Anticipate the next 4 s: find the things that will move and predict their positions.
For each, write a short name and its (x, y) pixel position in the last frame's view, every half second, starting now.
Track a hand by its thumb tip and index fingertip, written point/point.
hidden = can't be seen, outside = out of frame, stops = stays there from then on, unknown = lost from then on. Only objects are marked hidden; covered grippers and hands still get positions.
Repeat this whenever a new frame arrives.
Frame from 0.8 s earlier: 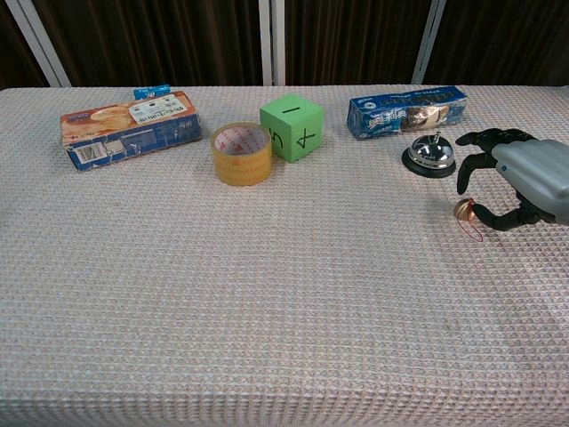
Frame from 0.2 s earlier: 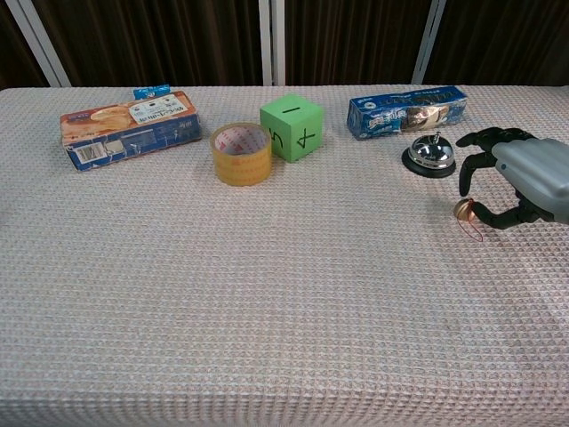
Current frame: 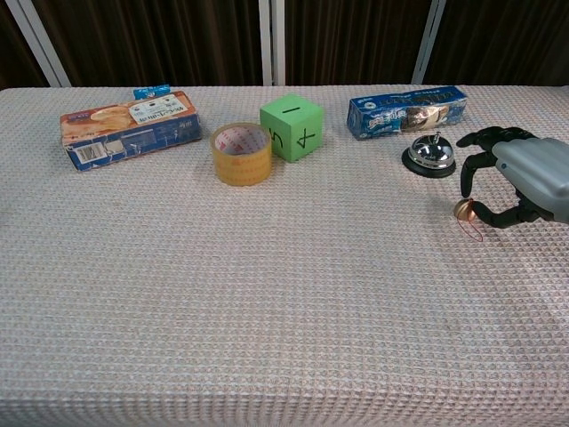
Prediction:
small brass bell with red string: (465, 210) (465, 210) (467, 209) (464, 200) (461, 187) (463, 189) (468, 209) (467, 216) (467, 216)
robot hand: (474, 205)/(466, 196) (474, 204)/(467, 197) (475, 202)/(469, 196) (473, 192)/(467, 188) (472, 179)/(465, 175) (474, 181)/(467, 177) (477, 201)/(469, 197) (476, 208)/(461, 193) (493, 230)/(457, 135)

